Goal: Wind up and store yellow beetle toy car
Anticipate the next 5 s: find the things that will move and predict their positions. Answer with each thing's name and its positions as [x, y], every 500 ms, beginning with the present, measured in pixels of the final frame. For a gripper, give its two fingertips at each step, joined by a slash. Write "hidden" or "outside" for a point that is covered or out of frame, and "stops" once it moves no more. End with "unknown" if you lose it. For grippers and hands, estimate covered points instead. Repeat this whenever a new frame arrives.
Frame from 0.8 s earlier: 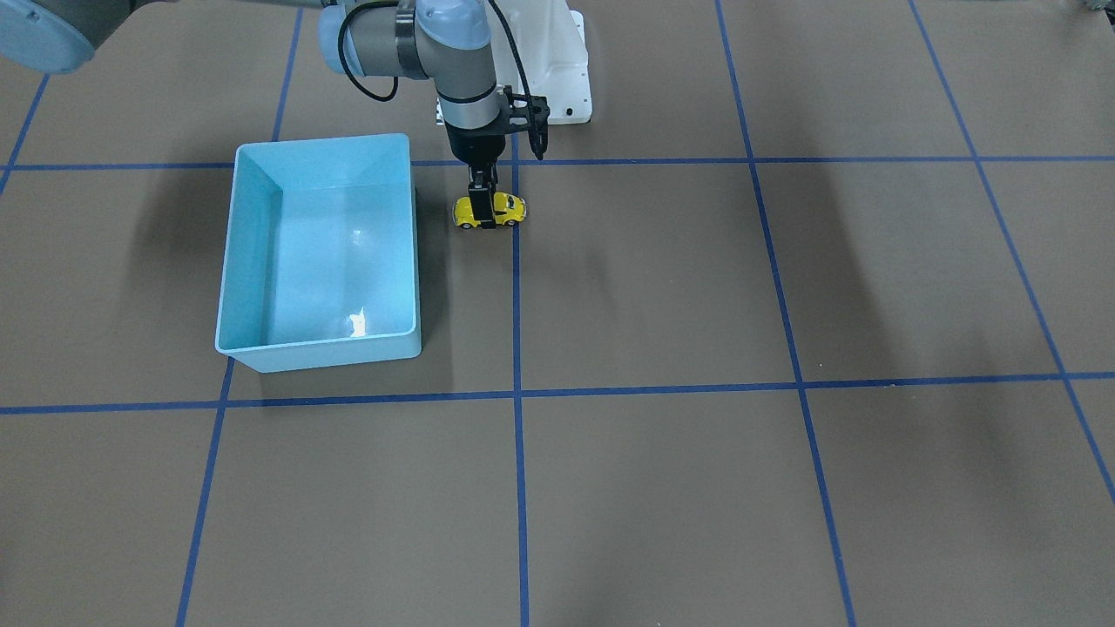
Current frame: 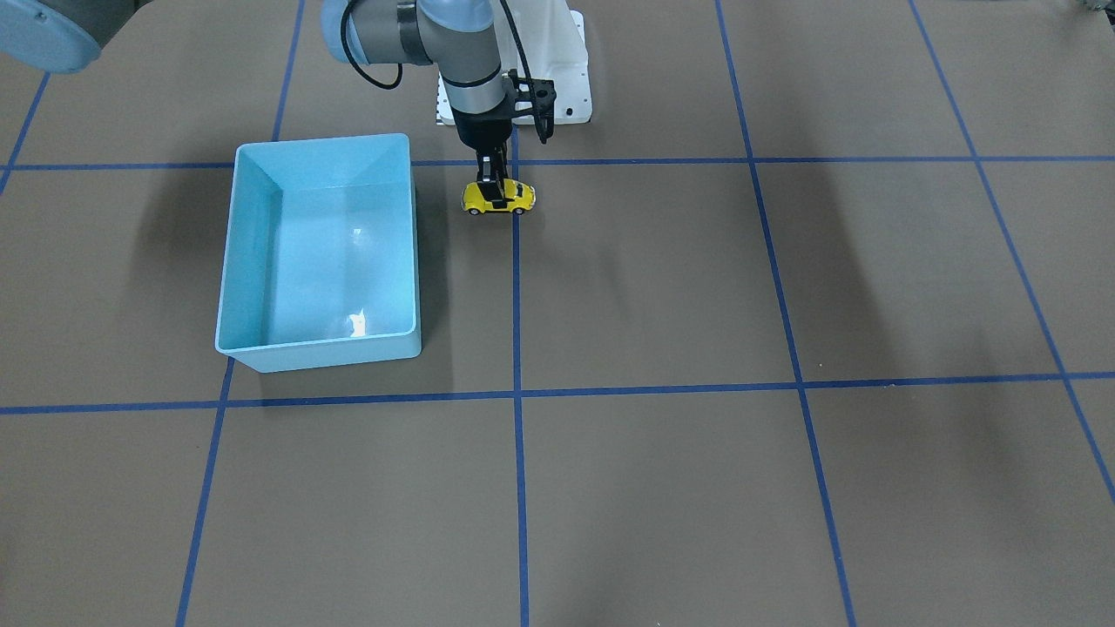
yellow beetle toy car: [498, 197] [441, 193] [383, 189] [342, 197] [349, 241] [353, 251] stops
robot's right gripper: [502, 187]/[500, 207] [518, 152]/[515, 175] [395, 150]/[391, 177] [347, 191]/[344, 217] [356, 234]/[354, 258] [354, 230]/[351, 257] [353, 205]/[344, 254] [249, 207]/[193, 266] outside outside outside

